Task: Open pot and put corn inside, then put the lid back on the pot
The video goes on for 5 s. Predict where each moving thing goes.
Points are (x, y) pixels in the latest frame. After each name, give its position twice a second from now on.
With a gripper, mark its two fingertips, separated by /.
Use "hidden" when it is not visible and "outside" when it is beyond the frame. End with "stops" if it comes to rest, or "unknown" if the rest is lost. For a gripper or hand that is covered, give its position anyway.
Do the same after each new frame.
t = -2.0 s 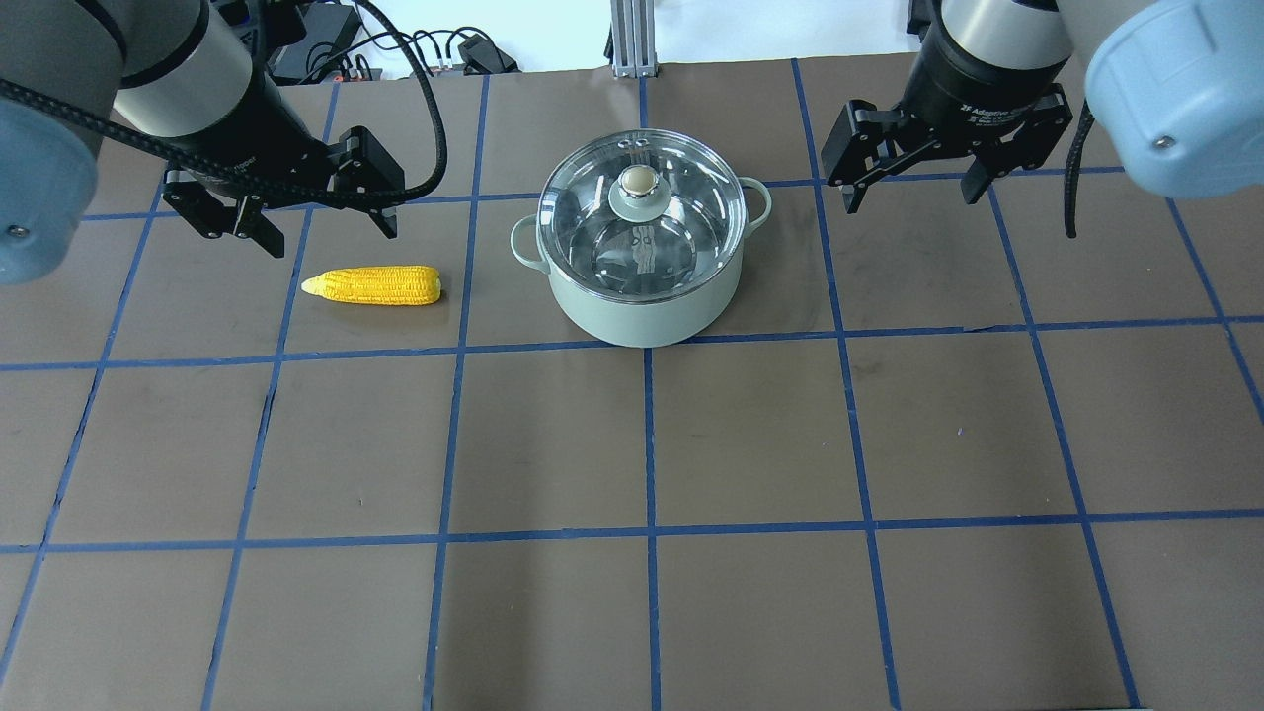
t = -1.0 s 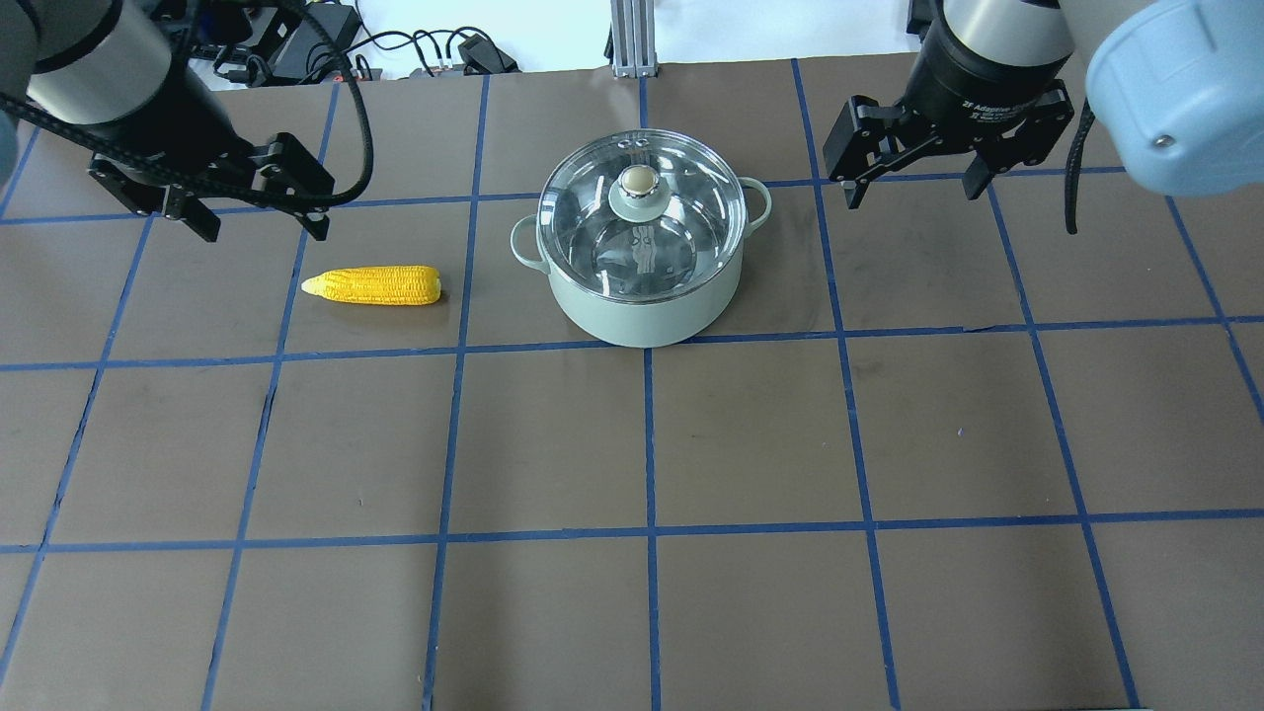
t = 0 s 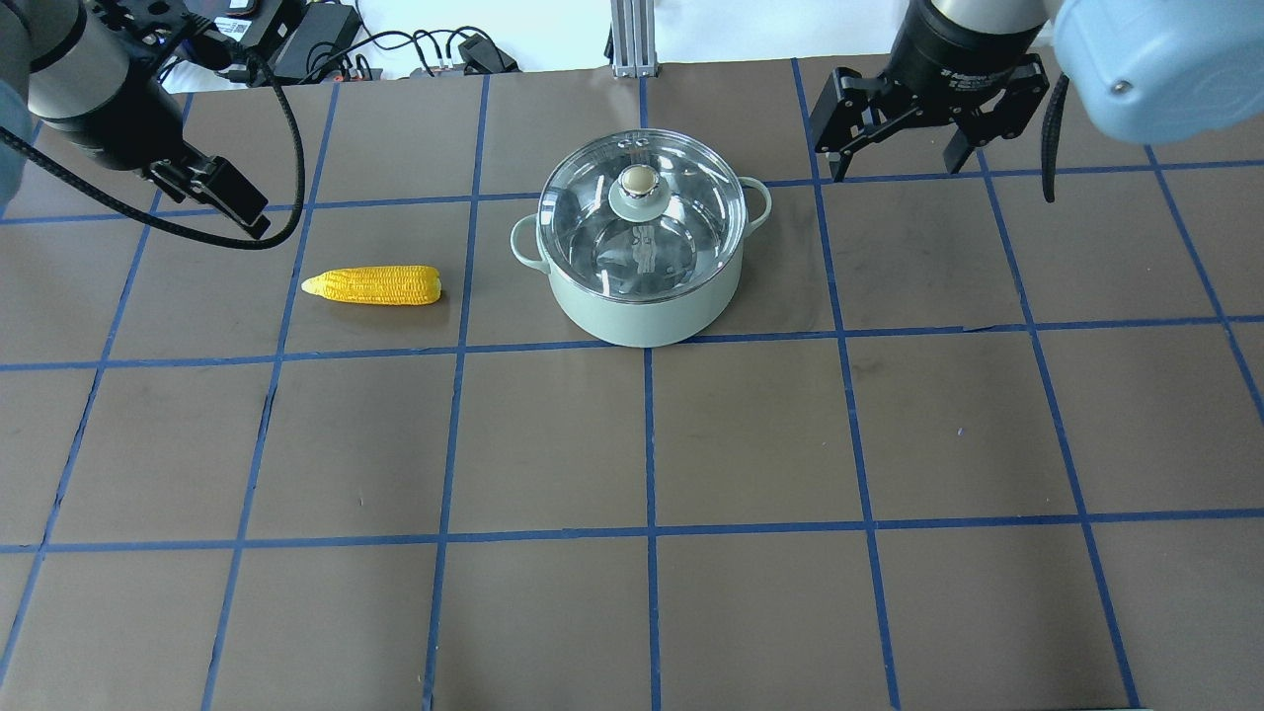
yellow corn cob: (373, 286) (373, 286) (373, 286) (373, 286) (373, 286) (373, 286) (373, 286) (377, 283) (370, 259) (392, 174) (433, 137)
glass pot lid with knob: (642, 213) (642, 213) (642, 213) (642, 213) (642, 213) (640, 213) (638, 203) (700, 175) (826, 161) (914, 214) (918, 233)
robot's left gripper: (214, 190)/(274, 231) (261, 205)/(291, 259) (308, 244)/(315, 298) (332, 252)/(331, 305) (359, 237)/(355, 292) (375, 243)/(369, 296) (382, 258)/(375, 310) (390, 275)/(387, 302) (383, 246)/(378, 274) (396, 169)/(396, 197) (499, 114)/(504, 142)
robot's right gripper: (815, 131)/(914, 124) (695, 121)/(782, 119) (621, 161)/(700, 162) (613, 173)/(688, 174) (609, 180)/(677, 181) (619, 186)/(661, 185) (618, 166)/(659, 165) (670, 134)/(716, 132) (825, 116)/(879, 115) (891, 165)/(949, 164) (890, 195)/(948, 195)

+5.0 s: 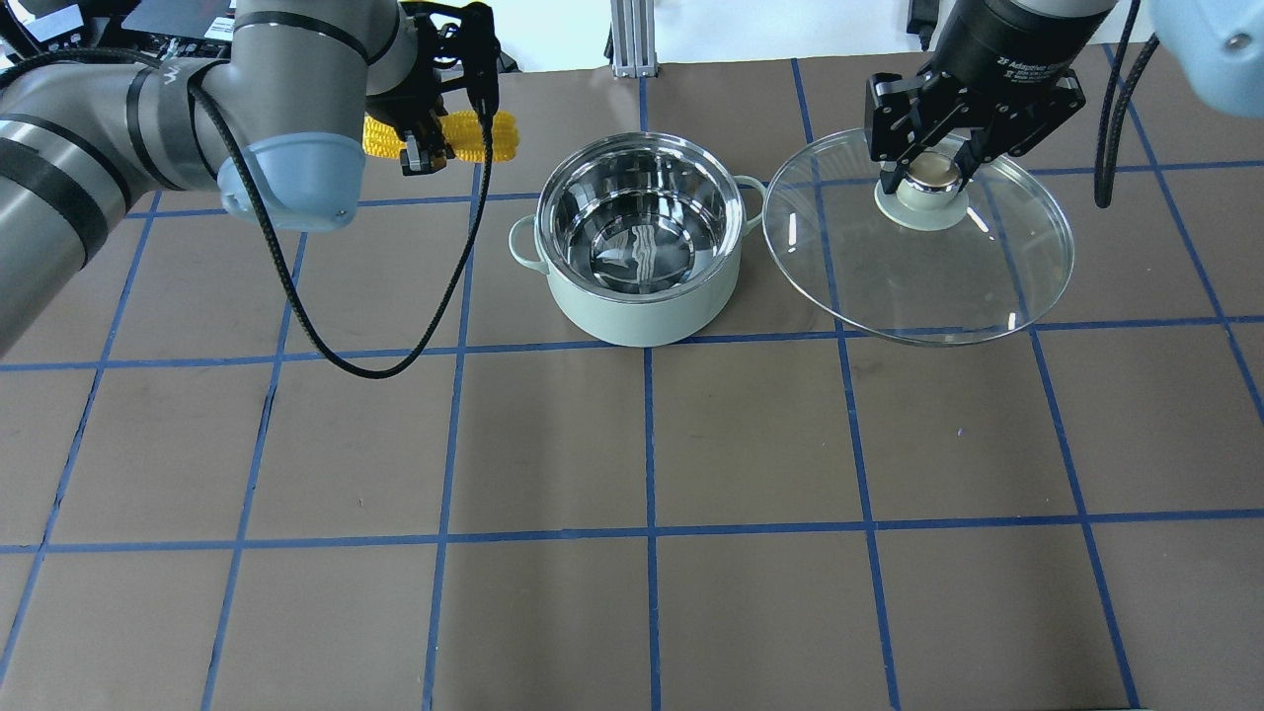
yellow corn cob: (435, 136) (524, 155) (614, 174) (642, 199) (640, 218) stops
glass pot lid with knob: (918, 233) (922, 240) (926, 247) (917, 225) (918, 225) (921, 205) (848, 196) (728, 197) (654, 199) (646, 203) (638, 207)
robot's left gripper: (503, 114)/(508, 142) (604, 142)/(610, 168) (643, 168)/(649, 193) (648, 185)/(655, 211) (637, 155)/(657, 216) (571, 122)/(605, 182) (369, 104)/(436, 142) (273, 145)/(362, 149) (237, 207)/(334, 210) (282, 230)/(380, 228) (307, 238)/(404, 231)
robot's right gripper: (890, 196)/(948, 195) (892, 203)/(951, 202) (893, 191)/(952, 187) (888, 179)/(947, 175) (891, 179)/(950, 175) (895, 167)/(954, 161) (842, 123)/(898, 116) (685, 134)/(733, 133) (628, 171)/(672, 172) (619, 168)/(661, 169) (618, 176)/(660, 178)

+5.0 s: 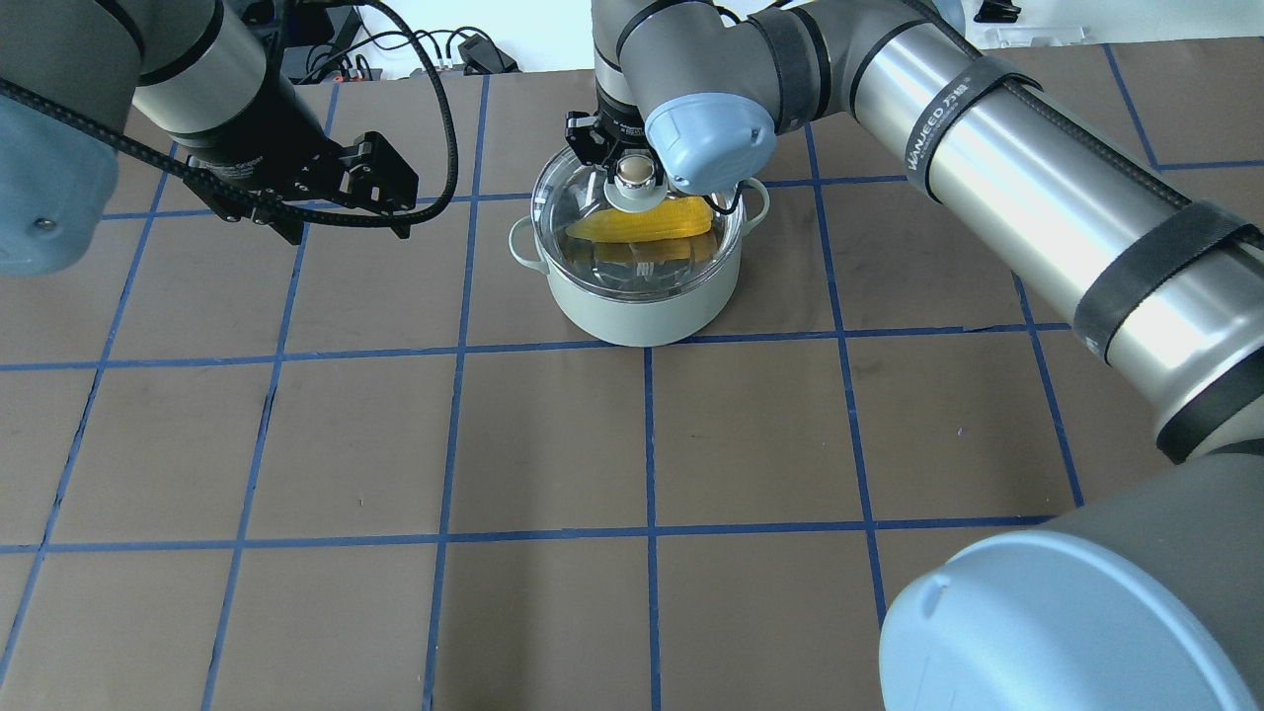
robot's right gripper: (618, 176)/(660, 178) (620, 180)/(661, 180) (621, 181)/(662, 182) (621, 181)/(662, 182) (621, 183)/(662, 183) (621, 186)/(662, 187) (621, 190)/(662, 191) (607, 179)/(676, 180) (669, 170)/(754, 163) (767, 208)/(865, 201) (807, 243)/(918, 235)

